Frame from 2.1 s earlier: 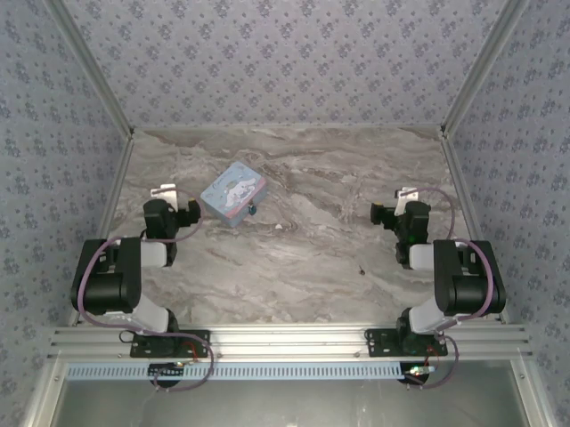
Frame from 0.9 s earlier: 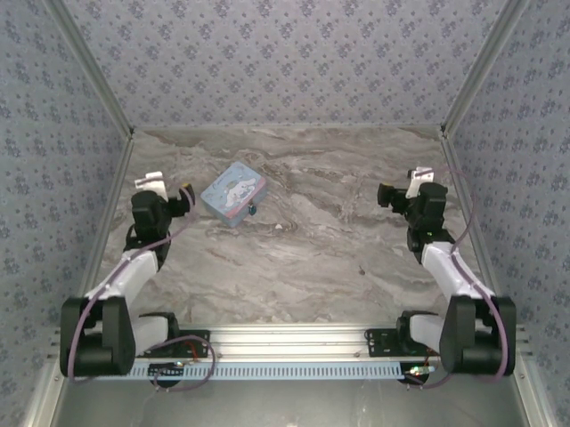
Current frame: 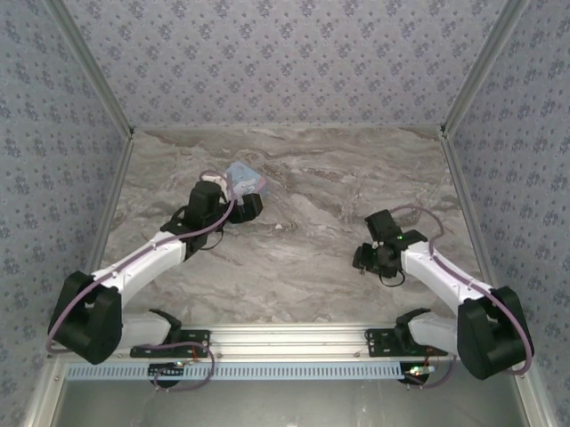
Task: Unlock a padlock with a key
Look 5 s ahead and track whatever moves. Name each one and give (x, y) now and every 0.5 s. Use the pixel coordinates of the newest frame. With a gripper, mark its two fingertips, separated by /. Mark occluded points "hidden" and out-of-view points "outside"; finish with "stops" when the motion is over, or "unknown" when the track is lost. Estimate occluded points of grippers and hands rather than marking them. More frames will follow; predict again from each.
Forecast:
small metal key: (362, 270) hidden hidden hidden hidden hidden hidden hidden (317, 214) (304, 208) (304, 210)
robot's left gripper: (231, 201)/(257, 196) (235, 199)/(261, 196) (234, 199)/(261, 196) (234, 200)/(261, 197) (234, 197)/(261, 194) (233, 197)/(261, 195) (231, 195)/(259, 192) (247, 190)/(265, 179) (275, 193)/(282, 180) (291, 193)/(299, 185) (301, 200)/(308, 197)
robot's right gripper: (359, 263)/(375, 268) (357, 267)/(372, 271) (357, 270)/(370, 273) (360, 270)/(370, 273) (365, 273)/(370, 275) (367, 272)/(368, 272) (361, 257)/(361, 257) (342, 235)/(342, 235) (315, 215)/(315, 215) (304, 210)/(305, 210) (304, 210)/(304, 210)

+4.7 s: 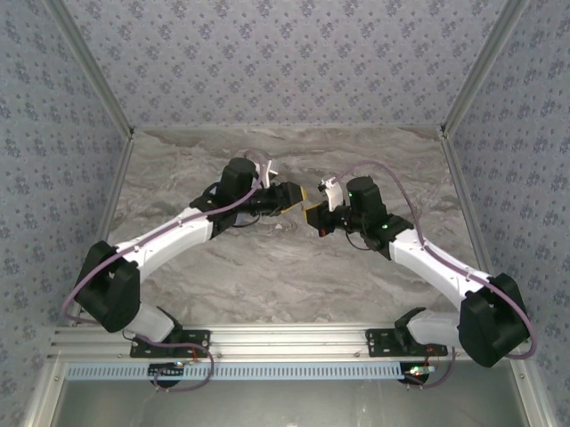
small metal key: (304, 210) (305, 210) (304, 210) (303, 210) (297, 203) (293, 193) (296, 190) (296, 190) (299, 190) (314, 202) (326, 217)
robot's left gripper: (299, 198)/(307, 193) (301, 202)/(307, 200) (302, 201)/(306, 200) (300, 201)/(300, 201) (294, 194)/(294, 194) (291, 184)/(291, 184) (296, 180)/(296, 180) (296, 180)/(296, 180) (272, 166)/(286, 172) (223, 163)/(253, 162) (224, 172)/(253, 171)
robot's right gripper: (304, 211)/(304, 211) (304, 211)/(304, 211) (303, 211)/(304, 211) (303, 214)/(304, 214) (308, 210)/(314, 206) (309, 194)/(314, 186) (295, 194)/(298, 188) (296, 191)/(296, 191) (299, 193)/(299, 193) (317, 202)/(318, 201) (328, 220)/(328, 220)

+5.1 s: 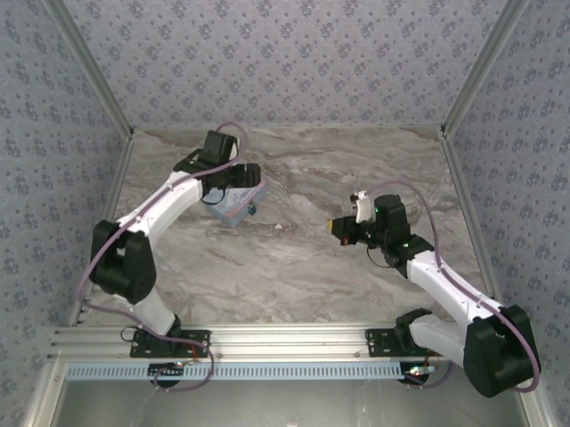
small metal key: (328, 220) (332, 226) (333, 227) hidden (359, 219) (363, 221) (361, 223) (345, 221) (306, 207) (289, 206) (289, 206)
light blue cartoon tin box: (234, 194) (234, 194) (234, 194) (242, 197) (260, 202) (267, 205) (272, 206) stops
small blue padlock: (252, 209) (252, 209) (252, 209) (253, 215) (260, 223) (263, 227) (265, 229) (265, 229) (265, 229) hidden hidden
robot's left gripper: (228, 172)/(254, 172) (251, 169)/(275, 173) (256, 173)/(280, 178) (264, 183)/(288, 189) (280, 200)/(303, 209) (293, 207)/(316, 216) (300, 215)/(322, 223) (267, 200)/(294, 205) (238, 220)/(262, 221) (248, 221)/(269, 223) (254, 225)/(272, 225)
robot's right gripper: (330, 222)/(330, 222) (331, 228)/(332, 228) (333, 229)/(333, 229) (342, 229)/(342, 229) (359, 224)/(359, 224) (364, 226)/(364, 226) (364, 227)/(364, 227) (347, 227)/(347, 227) (303, 208)/(303, 208) (290, 209)/(290, 209) (290, 210)/(290, 210)

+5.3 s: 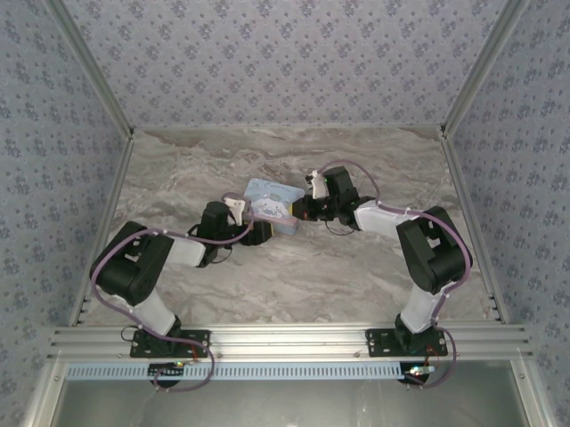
small metal key: (289, 206) (288, 206) (288, 206) (288, 207) (293, 214) (303, 231) (306, 242) (304, 237) (303, 235) (301, 232) (300, 230)
light blue cartoon tin box: (273, 206) (273, 205) (274, 204) (275, 203) (276, 203) (281, 204) (287, 204) (289, 205) (291, 205) stops
robot's left gripper: (256, 223)/(273, 224) (265, 224)/(278, 227) (266, 223)/(277, 225) (266, 222)/(273, 223) (268, 223)/(274, 224) (274, 221)/(279, 221) (281, 220)/(285, 219) (288, 220)/(292, 218) (291, 223)/(295, 220) stops
robot's right gripper: (290, 210)/(290, 210) (289, 210)/(290, 210) (289, 210)/(289, 210) (288, 210)/(288, 210) (294, 213)/(295, 213) (303, 236)/(303, 236) (305, 245)/(305, 245) (304, 241)/(305, 241) (303, 236)/(303, 236) stops

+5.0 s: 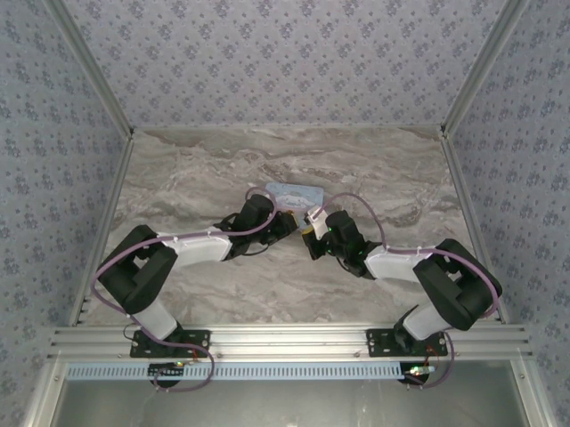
small metal key: (300, 230) (300, 229) (300, 228) (300, 225) (300, 223) (301, 223) (302, 222) stops
robot's left gripper: (293, 223)/(297, 221) (293, 222)/(297, 220) (292, 222)/(296, 219) (292, 220)/(296, 217) (293, 217)/(297, 214) stops
robot's right gripper: (304, 232)/(304, 232) (304, 230)/(304, 230) (303, 229)/(303, 229) (303, 227)/(303, 226) (304, 223)/(304, 223) (305, 224)/(305, 224) (304, 224)/(304, 224) stops

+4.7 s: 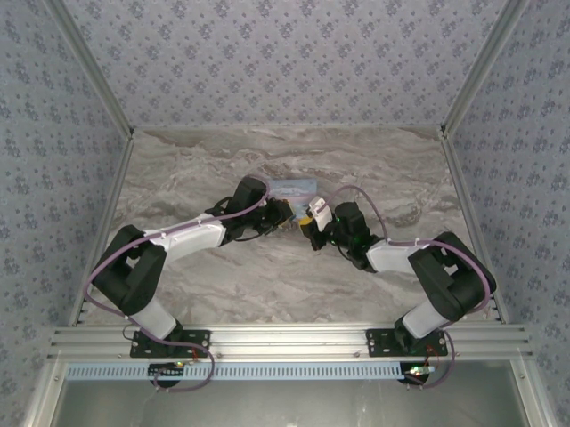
small metal key: (298, 219) (299, 220) (298, 220) (298, 220) (297, 220) (296, 219) (295, 218) (295, 217) (297, 220) (301, 228) (303, 230)
small blue padlock: (293, 216) (294, 217) (295, 218) (294, 218) (293, 217) (291, 217) (292, 216) (292, 216) (294, 219) (297, 226) (298, 229)
robot's right gripper: (299, 222)/(300, 221) (301, 222)/(301, 222) (301, 224)/(301, 224) (298, 222)/(299, 221) (297, 221)/(298, 221) (297, 221)/(297, 221) (296, 221)/(296, 221) (294, 218)/(294, 218) (295, 219)/(295, 219) (299, 229)/(299, 229) (303, 233)/(304, 233)

